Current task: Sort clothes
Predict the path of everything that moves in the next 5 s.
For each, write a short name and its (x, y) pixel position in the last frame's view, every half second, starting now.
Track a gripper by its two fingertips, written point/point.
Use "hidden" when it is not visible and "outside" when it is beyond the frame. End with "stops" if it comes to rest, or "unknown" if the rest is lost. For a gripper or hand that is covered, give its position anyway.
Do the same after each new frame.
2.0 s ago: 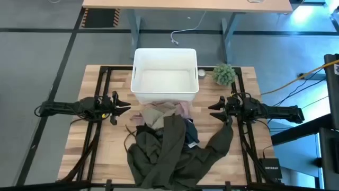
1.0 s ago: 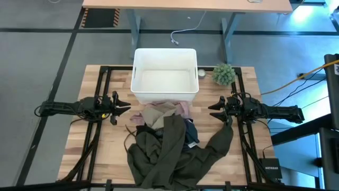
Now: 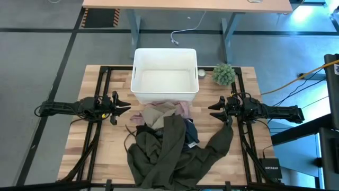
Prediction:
navy blue garment: (189, 134) (189, 134) (189, 134) (189, 134) (189, 134) (189, 134) (189, 134) (189, 134) (189, 134) (188, 126) (189, 110)
left gripper: (131, 104)/(131, 108) (131, 104)/(131, 107) (131, 104)/(131, 107) (130, 102)/(130, 106) (128, 99)/(128, 103) (128, 97)/(128, 101) stops
right gripper: (208, 108)/(209, 114) (208, 107)/(210, 113) (208, 106)/(210, 112) (210, 101)/(212, 106) (214, 93)/(215, 97) (212, 98)/(213, 102) (198, 114)/(200, 121) (191, 135)/(196, 147) (184, 138)/(187, 148) (182, 132)/(184, 138) (184, 117)/(186, 121)

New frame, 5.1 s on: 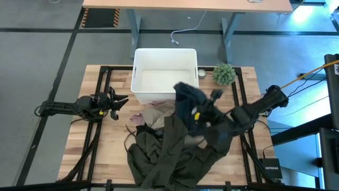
navy blue garment: (190, 107) (181, 66) (183, 55) (179, 64) (175, 73) (172, 81) stops
right gripper: (185, 115)/(186, 118) (181, 68)/(183, 71) (179, 56)/(180, 58) (181, 81)/(183, 86) (183, 106)/(185, 114) (184, 131)/(186, 141) (176, 153)/(180, 162) (175, 157)/(180, 166) (172, 162)/(176, 169) (164, 152)/(168, 158) (163, 145)/(165, 149)

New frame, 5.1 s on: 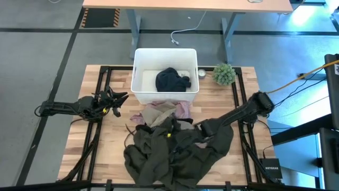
dark green garment: (173, 154) (177, 132) (181, 108) (185, 83) (187, 101) (188, 103) (188, 102) (188, 103) (188, 105) stops
right gripper: (164, 144)/(165, 147) (170, 107)/(172, 110) (176, 67)/(178, 70) (183, 27)/(184, 30) (168, 61)/(170, 63) (183, 70)/(186, 71) (184, 63)/(187, 65) (185, 61)/(190, 67) (188, 62)/(194, 73) (187, 101)/(190, 111) (183, 128)/(187, 138)

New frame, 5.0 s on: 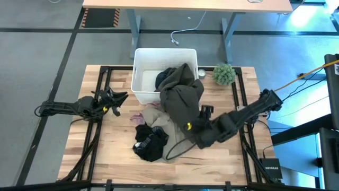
dark green garment: (188, 106) (188, 105) (188, 105) (184, 99) (180, 94) (183, 94) (185, 94) (185, 94) (185, 94) (181, 89) (177, 78)
right gripper: (183, 128)/(187, 138) (180, 125)/(182, 133) (176, 123)/(178, 127) (179, 95)/(181, 98) (182, 67)/(184, 70) (186, 70)/(188, 74) (186, 87)/(190, 94) (182, 118)/(186, 128) (181, 119)/(183, 125) (176, 101)/(178, 105) (177, 73)/(179, 76)

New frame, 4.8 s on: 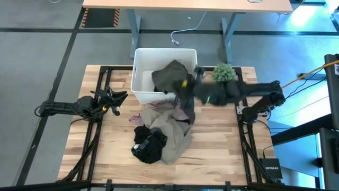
dark green garment: (179, 86) (174, 66) (169, 69) (169, 72) stops
black garment with lettering: (149, 146) (149, 146) (149, 146) (149, 146) (149, 146) (149, 146) (147, 146) (160, 109) (174, 72) (171, 70) (167, 68)
right gripper: (174, 90)/(175, 93) (182, 48)/(184, 51) (178, 57)/(184, 66) (172, 97)/(175, 108) (164, 132)/(167, 143) (150, 140)/(154, 150) (147, 142)/(148, 146) (159, 102)/(160, 105) (171, 62)/(172, 65) (169, 61)/(173, 67) (167, 60)/(173, 70)

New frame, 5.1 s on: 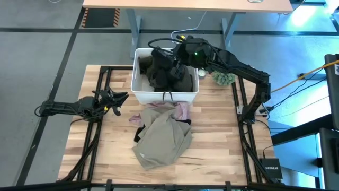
right gripper: (167, 59)/(173, 71) (168, 60)/(174, 71) (169, 60)/(174, 71) (170, 72)/(176, 83) (173, 101)/(177, 113) (175, 124)/(179, 136) (177, 122)/(181, 134) (180, 120)/(184, 130) (177, 120)/(179, 129) (177, 117)/(178, 126) (179, 111)/(179, 123)

